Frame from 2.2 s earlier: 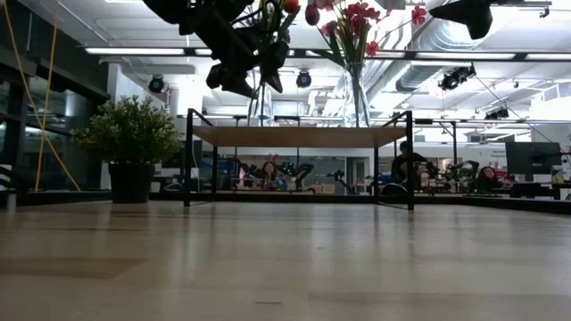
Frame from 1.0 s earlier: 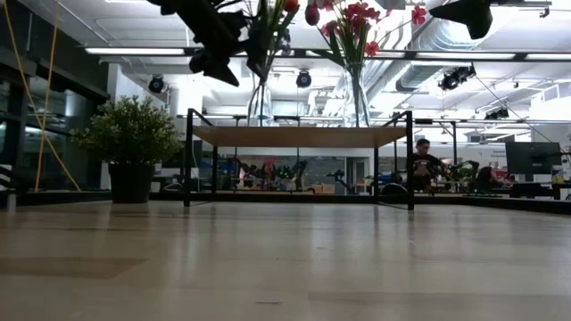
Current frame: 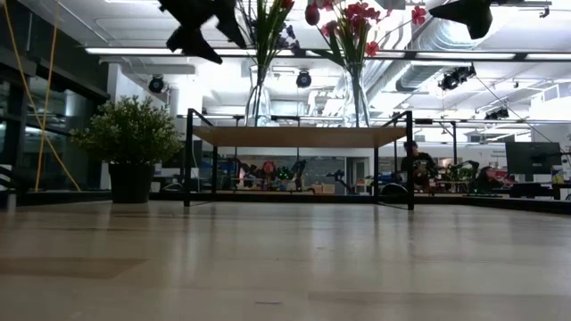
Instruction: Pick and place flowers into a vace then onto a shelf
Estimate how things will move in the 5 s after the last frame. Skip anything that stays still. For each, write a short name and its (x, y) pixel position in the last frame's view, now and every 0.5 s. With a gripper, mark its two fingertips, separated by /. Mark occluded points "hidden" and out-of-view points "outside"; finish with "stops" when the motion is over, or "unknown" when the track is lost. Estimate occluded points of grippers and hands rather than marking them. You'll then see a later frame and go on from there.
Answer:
robot's left gripper: (225, 64)/(251, 49) outside outside outside outside outside outside outside outside (140, 2)/outside outside
robot's right gripper: outside/(426, 12) outside/(431, 3) outside outside outside outside outside outside/(468, 14) (464, 4)/(452, 33) (451, 21)/(442, 47) (448, 34)/(440, 58)

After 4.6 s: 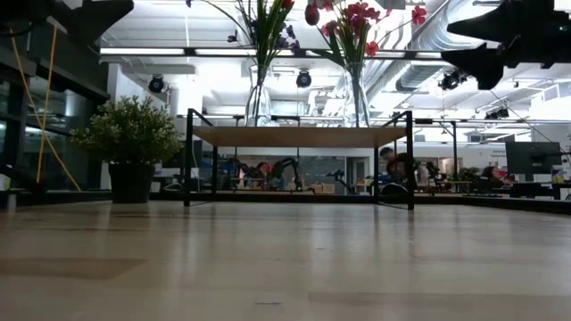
robot's left gripper: (140, 1)/outside outside outside (136, 2)/outside (164, 12)/outside outside (138, 17)/outside (138, 34)/outside stops
robot's right gripper: (450, 25)/(441, 50) (448, 33)/(440, 57) (446, 38)/(435, 63) (450, 39)/(435, 65) (454, 32)/(436, 60) (455, 31)/(437, 59) (454, 34)/(437, 59) (452, 45)/(435, 74) (451, 50)/(435, 78) stops

